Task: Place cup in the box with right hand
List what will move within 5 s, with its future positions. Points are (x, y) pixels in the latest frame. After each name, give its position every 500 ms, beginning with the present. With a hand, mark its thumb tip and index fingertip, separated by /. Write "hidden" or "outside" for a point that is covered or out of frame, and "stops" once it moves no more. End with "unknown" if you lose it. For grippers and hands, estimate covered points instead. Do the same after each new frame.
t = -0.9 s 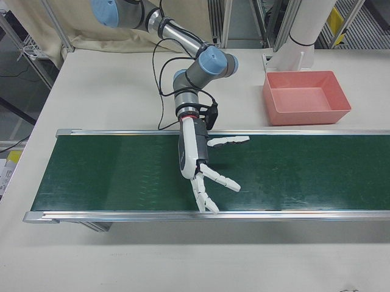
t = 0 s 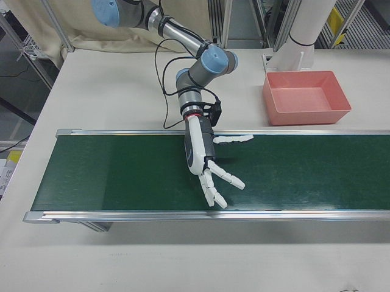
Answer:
blue plastic cup: hidden hidden hidden hidden hidden hidden (370, 156) (338, 156) (304, 155) (277, 153) (257, 150)
white five-fingered robot hand: (253, 137)/(244, 187) (254, 136)/(247, 186) (256, 135)/(249, 185) (257, 135)/(250, 184) (257, 135)/(250, 183) (257, 135)/(250, 183) (257, 136)/(250, 182) (258, 136)/(252, 182) (261, 136)/(255, 181) (262, 136)/(256, 177) (260, 136)/(256, 169)

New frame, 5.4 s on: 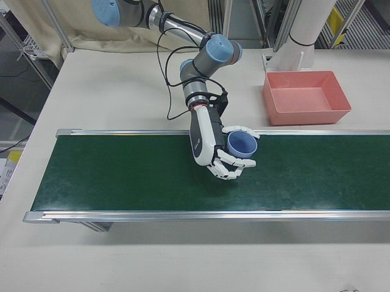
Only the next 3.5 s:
blue plastic cup: (241, 147) (262, 115) (288, 90) (315, 71) (320, 64) (316, 76) (311, 89) (307, 103)
white five-fingered robot hand: (260, 137)/(255, 164) (278, 102)/(282, 130) (299, 76)/(309, 102) (321, 56)/(336, 79) (323, 51)/(339, 69) (314, 56)/(329, 79) (304, 63)/(318, 92) (293, 70)/(307, 105)

